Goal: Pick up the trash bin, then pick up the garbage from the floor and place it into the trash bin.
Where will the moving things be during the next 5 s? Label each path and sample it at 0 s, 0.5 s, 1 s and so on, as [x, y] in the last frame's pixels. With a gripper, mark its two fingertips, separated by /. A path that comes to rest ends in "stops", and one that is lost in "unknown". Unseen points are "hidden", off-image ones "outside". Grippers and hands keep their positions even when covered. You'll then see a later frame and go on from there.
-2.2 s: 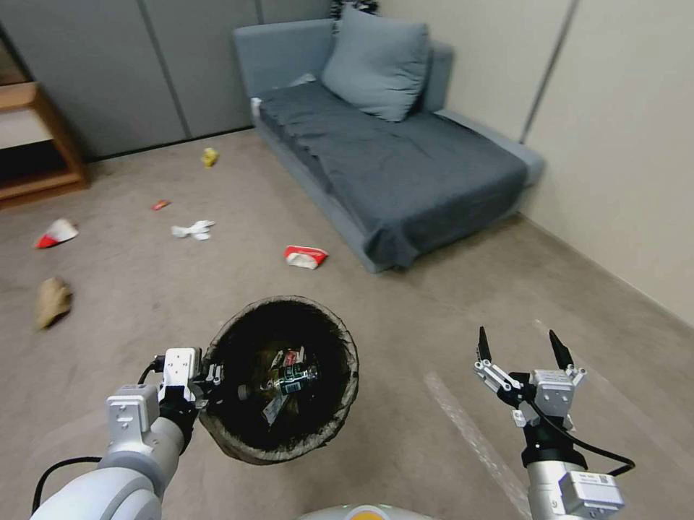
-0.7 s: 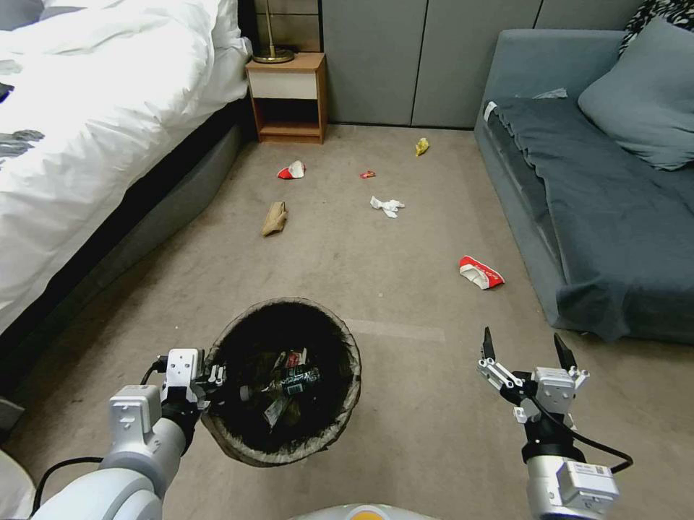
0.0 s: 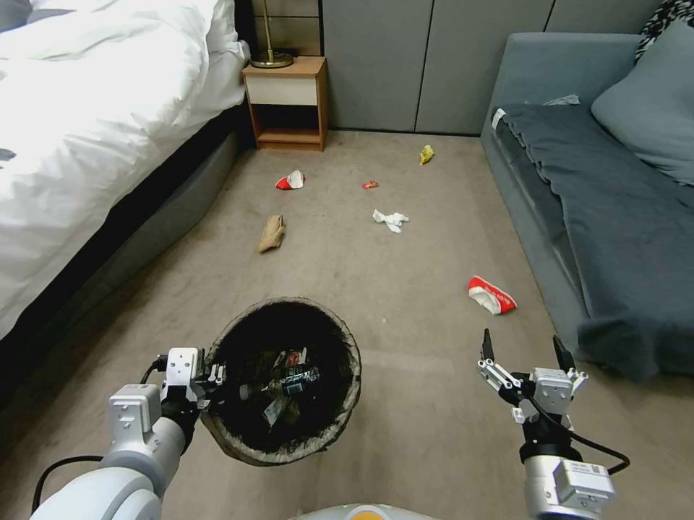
black lined trash bin: [282, 381] [282, 381] [281, 383] [279, 389] [277, 394] [276, 398] [277, 397] [278, 394] stops
crushed red and white paper cup: [491, 296] [504, 330] [518, 375] [520, 376] [521, 376] [522, 377] [522, 377] [522, 377] [521, 377] [520, 371] [526, 342]
crumpled white tissue: [390, 220] [393, 242] [395, 266] stops
robot's left gripper: [223, 349]/[224, 349] [223, 350]/[224, 350] [222, 352]/[223, 352] [221, 355]/[223, 355] [218, 360]/[219, 360] [218, 364]/[219, 364] [219, 363]/[220, 363] [221, 359]/[222, 359] stops
robot's right gripper: [555, 338]/[488, 331] [553, 339]/[486, 332] [547, 339]/[481, 333] [561, 337]/[497, 330] [565, 348]/[514, 344] [545, 358]/[504, 360] [536, 356]/[498, 359] [527, 373]/[489, 376] [530, 381]/[500, 383] [521, 379]/[512, 380] [518, 353]/[518, 353]

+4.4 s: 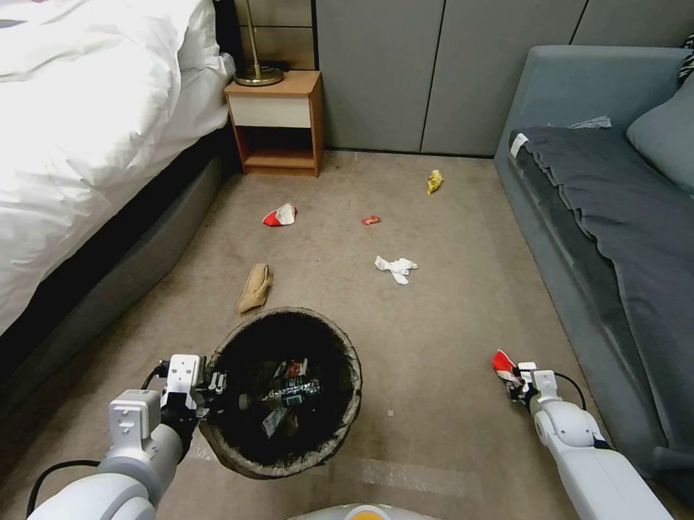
crushed red and white paper cup: [518, 377] [525, 348] [512, 303] [458, 276] [386, 311] [313, 346] [288, 371] [295, 391] [298, 400] [293, 397] [287, 398]
robot's right gripper: [524, 380]/[510, 380] [517, 364]/[516, 364] [525, 300]/[525, 300] [436, 276]/[436, 276] [327, 341]/[327, 341] [280, 364]/[280, 364] [295, 360]/[280, 377] [329, 338]/[289, 382] [404, 296]/[351, 332] [522, 300]/[456, 307] [566, 321]/[496, 322]

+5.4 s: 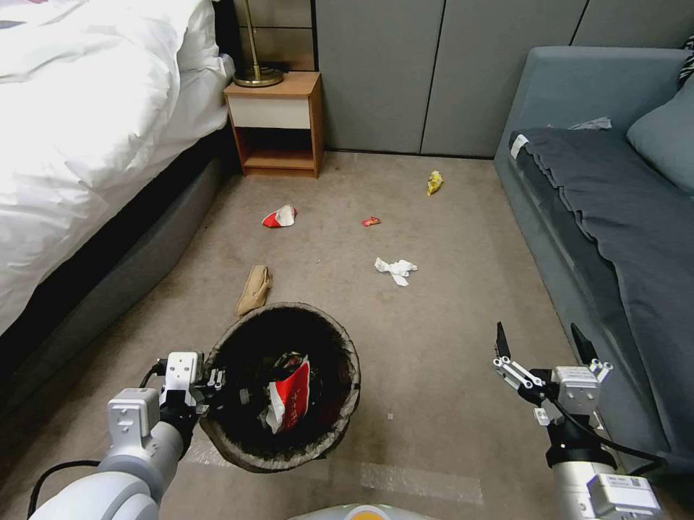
crumpled white tissue: [396, 270] [397, 280] [399, 290] [400, 300] [402, 314] [403, 328] [406, 344] [407, 353] stops
robot's right gripper: [573, 326]/[501, 325] [569, 329]/[498, 327] [563, 332]/[493, 331] [562, 333]/[492, 332] [563, 334]/[493, 332] [559, 334]/[489, 332] [552, 332]/[484, 332] [537, 325]/[473, 327] [461, 334]/[419, 342] [434, 354]/[398, 356] [430, 347]/[395, 349]

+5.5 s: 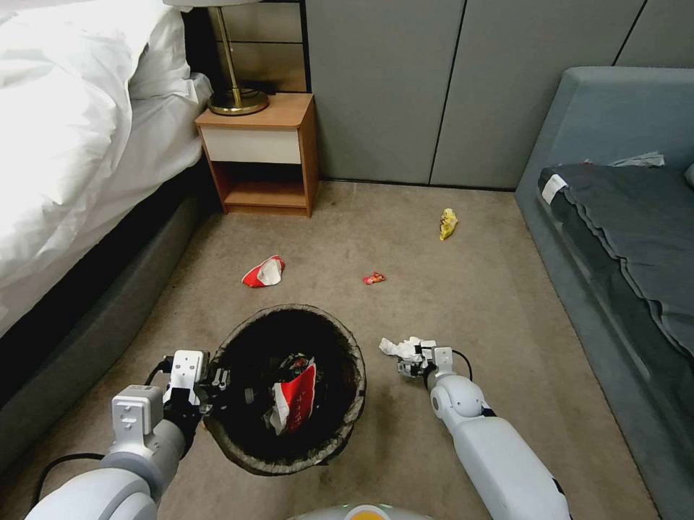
crumpled white tissue: [407, 353] [405, 352] [404, 352] [405, 351] [404, 347] [408, 326] [409, 282] [365, 274] [281, 331] [252, 363] [266, 361]
robot's right gripper: [435, 356]/[401, 358] [436, 354]/[403, 357] [431, 354]/[398, 358] [425, 353]/[401, 356] [416, 354]/[410, 355] [418, 350]/[418, 350] [433, 283]/[433, 283] [399, 277]/[398, 277] [306, 332]/[306, 333] [280, 370]/[280, 371] [297, 362]/[297, 363]

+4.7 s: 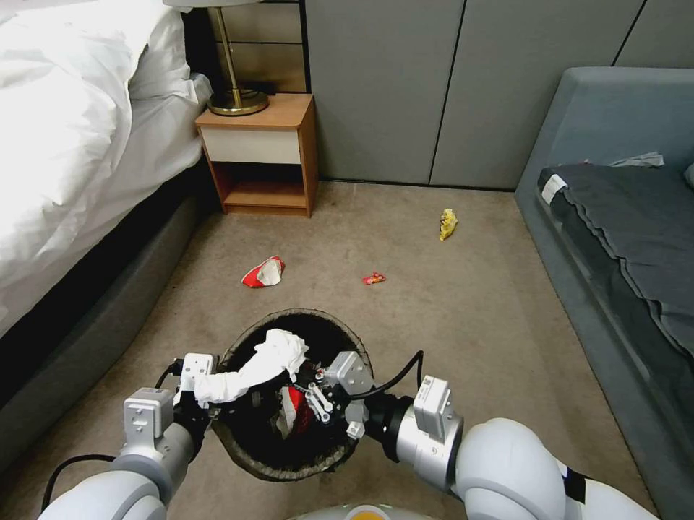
black lined trash bin: [293, 395] [292, 395] [292, 395] [292, 395] [291, 394] [288, 391] [283, 389] stops
crushed red and white paper cup: [300, 404] [300, 404] [300, 404] [300, 404] [299, 403] [295, 400] [291, 398] stops
crumpled white tissue: [255, 367] [271, 359] [285, 369] [313, 402] [312, 413] [309, 410] [305, 407] stops
robot's left gripper: [237, 356]/[238, 356] [236, 357]/[238, 357] [237, 357]/[239, 357] [238, 356]/[239, 356] [236, 355]/[237, 355] [231, 354]/[232, 354] [225, 356]/[226, 356] stops
robot's right gripper: [286, 370]/[286, 371] [301, 363]/[301, 363] [311, 359]/[302, 368] [331, 350]/[299, 384] [352, 333]/[305, 380] [460, 276]/[404, 294] [545, 280]/[478, 281] [561, 292]/[493, 290] [562, 298]/[494, 295] [557, 302]/[490, 299] [552, 302]/[486, 299]

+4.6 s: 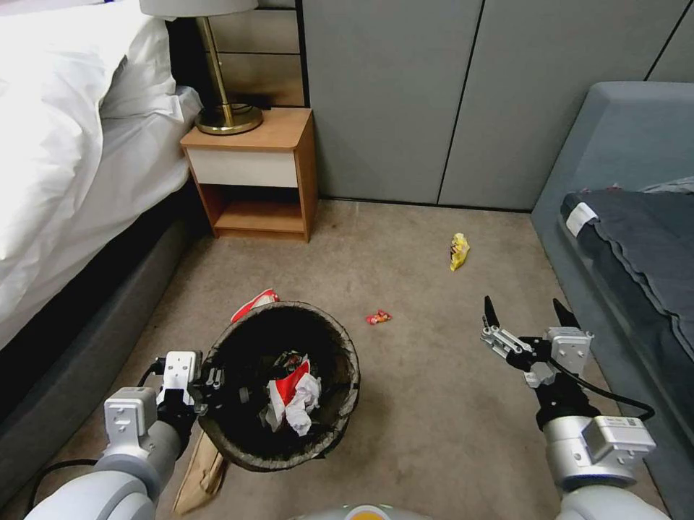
black lined trash bin: [279, 387] [278, 388] [278, 390] [277, 394] [275, 399] stops
crushed red and white paper cup: [287, 395] [287, 397] [286, 400] [286, 402] [284, 406] stops
crumpled white tissue: [303, 403] [303, 405] [301, 407] [301, 411] [299, 416] stops
robot's left gripper: [222, 353]/[223, 353] [221, 354]/[222, 354] [220, 356]/[221, 356] [220, 356]/[221, 356] [219, 366]/[220, 365] stops
robot's right gripper: [555, 302]/[489, 299] [551, 302]/[485, 299] [546, 302]/[481, 300] [533, 304]/[470, 304] [460, 334]/[415, 342] [443, 365]/[408, 381] [422, 367]/[390, 384] [406, 365]/[375, 383] [406, 379]/[374, 398] stops

